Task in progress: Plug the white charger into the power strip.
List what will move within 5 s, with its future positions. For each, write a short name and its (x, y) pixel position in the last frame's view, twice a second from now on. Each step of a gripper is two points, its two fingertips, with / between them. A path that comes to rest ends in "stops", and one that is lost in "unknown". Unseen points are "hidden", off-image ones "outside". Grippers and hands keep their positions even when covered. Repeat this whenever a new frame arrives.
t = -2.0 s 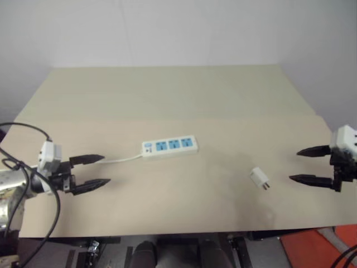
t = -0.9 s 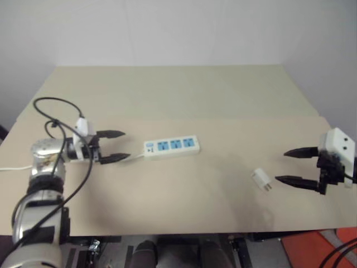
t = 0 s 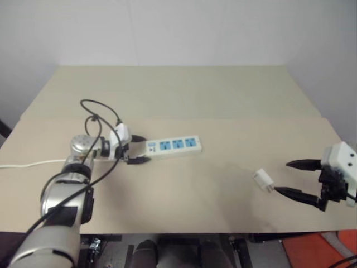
white power strip with blue sockets: (173, 147) (173, 142) (170, 147) (166, 153) (166, 156) (165, 156) (165, 156) (164, 156) (164, 155) (176, 160) (185, 169)
left gripper: (147, 140)/(151, 159) (150, 141)/(158, 157) (147, 146)/(154, 163) (143, 151)/(150, 170) (145, 150)/(151, 172) (147, 149)/(152, 171) (146, 149)/(152, 170) (146, 148)/(152, 167) (147, 149)/(152, 166) (158, 154)/(161, 172) (167, 159)/(167, 179)
right gripper: (286, 164)/(274, 188) (286, 162)/(273, 185) (279, 161)/(266, 183) (270, 159)/(258, 181) (258, 155)/(247, 178) (242, 152)/(232, 176) (228, 152)/(220, 177) (228, 152)/(220, 177) (228, 152)/(220, 178) (267, 149)/(253, 164) (266, 160)/(252, 174)

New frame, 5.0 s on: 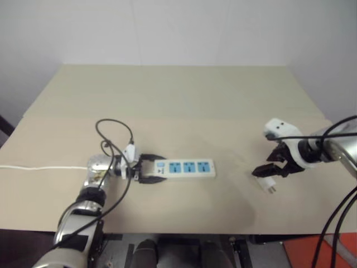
white power strip with blue sockets: (185, 169) (186, 172) (186, 172) (187, 172) (189, 179) (189, 181) (189, 181) (189, 181) (190, 182) (192, 183) (194, 184)
white charger: (266, 181) (266, 181) (267, 180) (265, 172) (210, 148) (188, 148) (183, 155) (177, 163) (179, 165) (182, 168) (186, 170)
left gripper: (167, 159)/(167, 179) (168, 161)/(168, 181) (168, 161)/(168, 181) (169, 161)/(169, 182) (171, 166)/(169, 187) (171, 168)/(170, 189) (171, 168)/(170, 189) (171, 167)/(170, 189) (172, 169)/(171, 190) (173, 169)/(172, 191) (175, 170)/(174, 192)
right gripper: (266, 160)/(252, 174) (265, 168)/(252, 177) (261, 174)/(254, 179) (257, 167)/(251, 173) (205, 140)/(200, 149) (184, 139)/(179, 147) (180, 148)/(174, 155) (175, 156)/(169, 164) (176, 158)/(171, 166) (179, 161)/(174, 169) (182, 162)/(177, 172)

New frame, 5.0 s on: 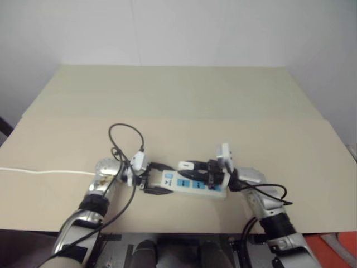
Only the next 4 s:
left gripper: (175, 170)/(174, 192) (174, 170)/(174, 192) (173, 170)/(173, 191) (172, 170)/(172, 190) (172, 170)/(172, 191) (171, 170)/(171, 192) (170, 168)/(171, 190) (169, 165)/(171, 189) (170, 160)/(172, 184)
right gripper: (182, 162)/(177, 172) (181, 163)/(176, 174) (179, 163)/(175, 174) (178, 162)/(173, 173) (178, 163)/(173, 175) (183, 155)/(180, 176) (197, 152)/(193, 173) (211, 149)/(206, 170) (221, 147)/(215, 167)

